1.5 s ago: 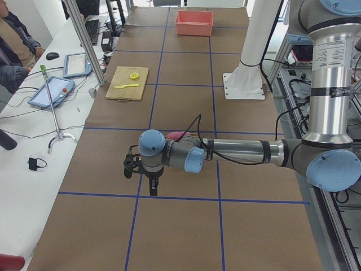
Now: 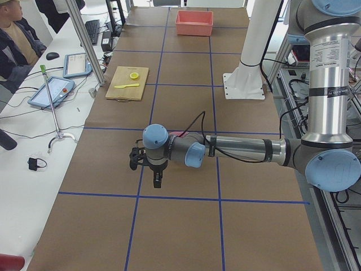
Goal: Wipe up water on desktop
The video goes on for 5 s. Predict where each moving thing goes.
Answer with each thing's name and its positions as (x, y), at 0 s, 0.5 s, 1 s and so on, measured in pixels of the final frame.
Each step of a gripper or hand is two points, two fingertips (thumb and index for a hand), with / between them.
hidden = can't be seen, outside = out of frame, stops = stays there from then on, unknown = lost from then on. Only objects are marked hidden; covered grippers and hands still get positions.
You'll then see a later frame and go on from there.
pink cloth: (178, 144) (178, 144) (178, 144) (178, 144) (178, 144) (178, 144) (178, 144) (178, 144) (178, 143) (177, 139) (176, 128)
robot's left gripper: (159, 184)/(161, 166) (158, 178)/(161, 160) (156, 173)/(160, 155) (156, 171)/(161, 153) (156, 160)/(159, 142) (161, 143)/(162, 127) (169, 145)/(169, 131) (173, 143)/(173, 132) (173, 141)/(173, 135) (173, 137)/(173, 135) (174, 129)/(174, 128)

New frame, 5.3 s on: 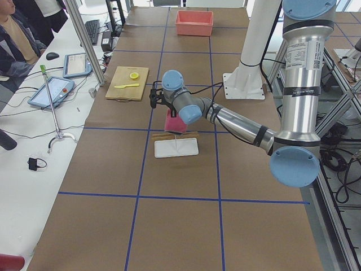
pink cloth: (175, 121) (175, 95) (174, 70) (174, 45) (171, 41) (167, 41) (164, 43) (166, 42) (168, 41) (170, 40) (172, 40)
robot's left gripper: (173, 110)/(173, 109) (170, 67)/(170, 67) (172, 46)/(172, 46) (170, 36)/(170, 36) (169, 32)/(169, 31) (164, 34)/(164, 34) (162, 37)/(162, 37) (165, 35)/(164, 35) (165, 34)/(165, 34) (168, 34)/(168, 34) (171, 35)/(171, 34)
robot's right gripper: (186, 8)/(185, 4) (185, 8)/(182, 6) (185, 9)/(181, 9) (186, 15)/(181, 15) (182, 24)/(177, 23) (182, 33)/(177, 33) (182, 37)/(177, 37) (177, 37)/(172, 35) (179, 40)/(173, 38) stops

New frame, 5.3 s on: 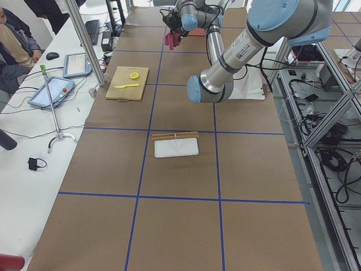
pink cloth: (173, 40) (172, 40) (173, 41) (174, 43) (175, 44) (183, 52) (192, 59) hidden hidden hidden hidden
robot's left gripper: (172, 34)/(171, 33) (172, 33)/(171, 33) (173, 33)/(170, 28) (174, 34)/(165, 21) (172, 37)/(162, 25) (170, 46)/(162, 32) (166, 69)/(163, 55) (167, 87)/(167, 74) (169, 90)/(169, 77) (166, 100)/(167, 86) (163, 108)/(165, 94)
robot's right gripper: (178, 42)/(173, 39) (176, 41)/(176, 41) (176, 41)/(176, 40) (177, 41)/(176, 41) (179, 44)/(179, 44) (190, 53)/(190, 53) (198, 60)/(198, 60) (203, 66)/(203, 65) (202, 60)/(202, 60) (198, 50)/(198, 49) (194, 62)/(194, 61)

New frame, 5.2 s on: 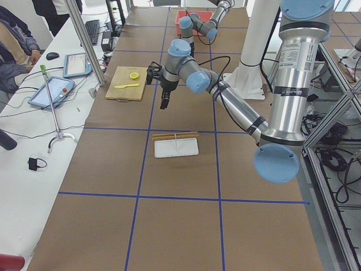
pink cloth: hidden hidden (191, 57) (191, 59) (192, 61) (190, 52) (187, 33) (189, 28) (191, 25) stops
robot's left gripper: (162, 108)/(164, 95) (161, 109)/(163, 95) (161, 109)/(163, 95) (160, 111)/(162, 97) (160, 111)/(161, 97) (160, 111)/(161, 96) (160, 111)/(161, 97) (160, 111)/(161, 97) (160, 111)/(161, 97) (160, 113)/(162, 98) (156, 137)/(162, 123)
robot's right gripper: (193, 67)/(193, 67) (192, 66)/(192, 65) (194, 54)/(194, 53) (196, 62)/(196, 62) (196, 68)/(196, 68) (194, 53)/(194, 53) (193, 33)/(193, 32) (194, 15)/(194, 15) (196, 9)/(196, 9) (196, 10)/(195, 6) (194, 10)/(193, 5)

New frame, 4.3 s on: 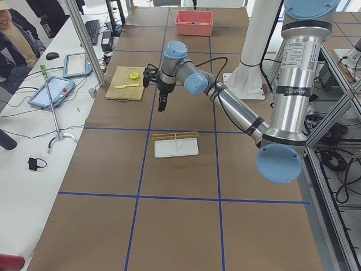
seated person's left-in-image hand: outside outside outside outside outside outside outside (28, 56)/(31, 61) (33, 59)/(35, 66) (38, 61)/(38, 70) (42, 64)/(41, 73)
robot's left gripper: (160, 111)/(161, 97) (159, 125)/(164, 112) (159, 165)/(166, 148) (176, 184)/(182, 165) (179, 190)/(183, 170) (182, 197)/(185, 177) (179, 192)/(182, 172) (176, 187)/(180, 167) (174, 187)/(179, 168) (170, 189)/(176, 169) (171, 189)/(176, 169)
robot's right gripper: (197, 10)/(196, 7) (194, 10)/(193, 5) (194, 8)/(193, 3) (193, 4)/outside (193, 4)/outside (192, 4)/outside (191, 5)/outside (189, 5)/outside stops

